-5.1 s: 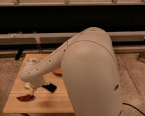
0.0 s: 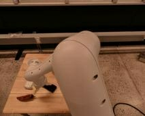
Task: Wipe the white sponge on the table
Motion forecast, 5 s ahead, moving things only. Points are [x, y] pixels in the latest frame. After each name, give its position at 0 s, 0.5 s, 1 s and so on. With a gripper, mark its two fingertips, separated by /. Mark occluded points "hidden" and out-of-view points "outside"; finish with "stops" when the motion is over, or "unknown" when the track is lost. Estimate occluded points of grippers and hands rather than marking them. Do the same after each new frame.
robot's right gripper: [35, 93]/[49, 83] [35, 92]/[49, 83] [35, 92]/[49, 83] [35, 92]/[49, 83] [35, 92]/[49, 82] [35, 92]/[50, 82] [36, 92]/[50, 82] [36, 92]/[50, 82] [34, 89]/[48, 80] [32, 85]/[46, 76] [28, 81]/[42, 73]

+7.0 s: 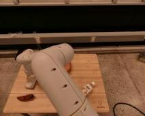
white sponge: [31, 82] [34, 83] [35, 85] [35, 86] [35, 87] [35, 88] [36, 89] [37, 89] [38, 88] stops
robot's right gripper: [29, 81]/[36, 77] [34, 80]/[35, 79] [37, 80]/[38, 80] [37, 82]/[38, 81] [36, 83]/[37, 82] [37, 84]/[38, 83] [38, 84]/[39, 84] [39, 83]/[40, 83] stops

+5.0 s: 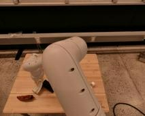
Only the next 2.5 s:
robot's right gripper: [39, 82]/[40, 82] [39, 82]/[40, 82] [40, 82]/[41, 81] [41, 81]/[42, 81] [41, 81]/[42, 81] [41, 81]/[43, 80]

